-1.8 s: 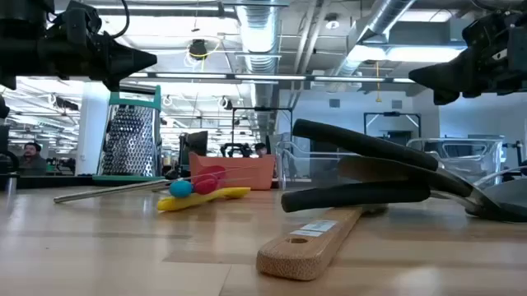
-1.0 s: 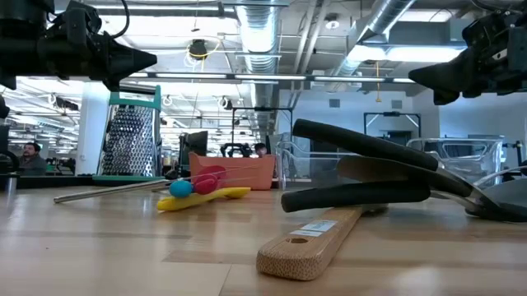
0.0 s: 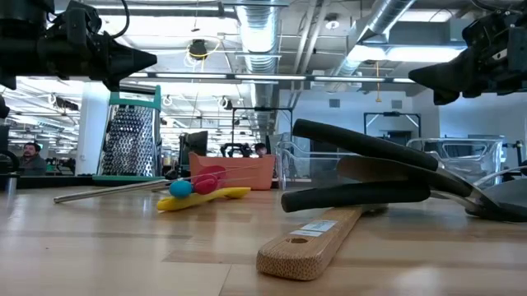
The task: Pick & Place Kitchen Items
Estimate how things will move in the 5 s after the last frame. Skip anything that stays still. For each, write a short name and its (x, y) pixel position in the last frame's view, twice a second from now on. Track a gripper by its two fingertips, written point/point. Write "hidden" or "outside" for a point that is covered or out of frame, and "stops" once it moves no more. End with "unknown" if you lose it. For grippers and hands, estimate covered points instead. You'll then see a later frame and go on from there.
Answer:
robot's left gripper: (157, 61)/(157, 61) (157, 61)/(157, 61) (157, 61)/(157, 61) (156, 61)/(156, 61) (158, 64)/(157, 64) (158, 64)/(157, 64) (157, 64)/(157, 64) (157, 63)/(157, 63) (158, 61)/(157, 61) (156, 46)/(156, 46) (176, 36)/(175, 36)

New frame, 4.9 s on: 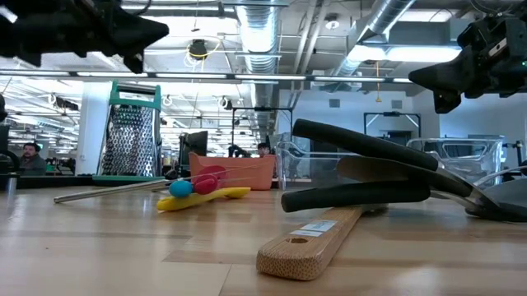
large metal utensil: (155, 183) (155, 183) (155, 183) (155, 183) (155, 183) (155, 183) (155, 183) (155, 183) (154, 184) (153, 184) (158, 162)
robot's left gripper: (170, 32)/(170, 31) (168, 6)/(168, 6) (157, 2)/(157, 2) (146, 57)/(146, 57) (158, 103)/(152, 99) (158, 155)/(144, 153) (161, 180)/(151, 183) (165, 193)/(157, 198) (167, 199)/(164, 202) (168, 192)/(168, 192) (165, 179)/(164, 179)

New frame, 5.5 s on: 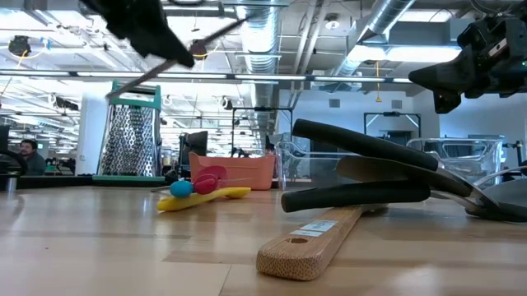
large metal utensil: (180, 57) (194, 30) (216, 53) (231, 97) (238, 124) (235, 145) (234, 151) (233, 157) (233, 158) hidden hidden
robot's left gripper: (192, 59)/(192, 59) (212, 22)/(212, 22) (226, 50)/(226, 50) (240, 95)/(240, 95) (243, 126)/(243, 126) (237, 151)/(237, 152) (236, 157)/(236, 158) (235, 160)/(235, 160) (232, 162)/(234, 163) (237, 153)/(241, 154) (252, 134)/(252, 134)

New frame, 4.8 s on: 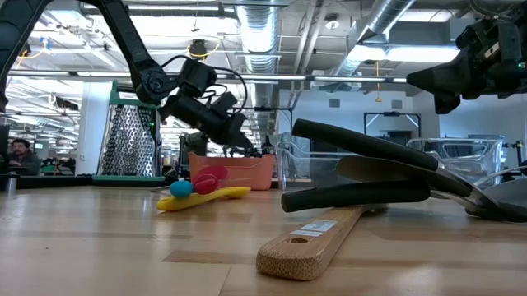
robot's left gripper: (249, 145)/(251, 145) (247, 98)/(247, 98) (232, 42)/(232, 42) (195, 51)/(195, 51) (187, 100)/(187, 100) (229, 74)/(229, 74) (197, 148)/(196, 148) (200, 148)/(199, 148) (186, 166)/(177, 169) (194, 171)/(186, 175) (196, 171)/(190, 173)

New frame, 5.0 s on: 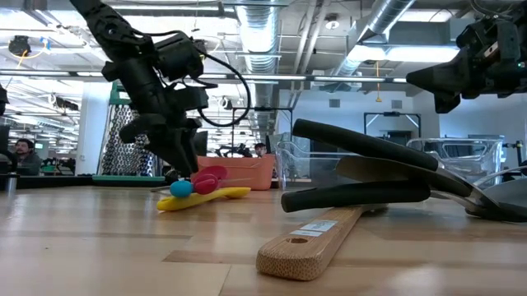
small metal utensil: (200, 183) (200, 183) (200, 183) (200, 183) (200, 183) (198, 184) (195, 184) (192, 173) (198, 100) (219, 97) (231, 112)
robot's left gripper: (196, 171)/(190, 173) (247, 132)/(244, 135) (204, 165)/(198, 166) (194, 179)/(185, 181) (197, 180)/(187, 183) (192, 194)/(185, 196) (191, 194)/(190, 194) (190, 172)/(189, 172) (204, 103)/(203, 103) (238, 69)/(238, 69) (242, 109)/(242, 109)

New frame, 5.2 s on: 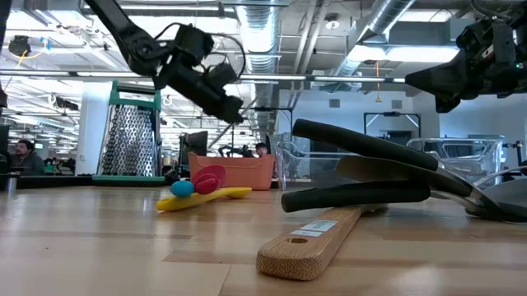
small metal utensil: (233, 123) (232, 137) (231, 145) (229, 147) (229, 152) (231, 164) hidden hidden hidden hidden hidden
robot's left gripper: (240, 120)/(240, 120) (234, 141)/(234, 141) (233, 146)/(233, 146) (230, 150)/(230, 150) (228, 154)/(228, 154) (226, 154)/(230, 154) (233, 150)/(234, 150) (242, 116)/(243, 116) (245, 68)/(245, 68) (249, 36)/(249, 36) outside

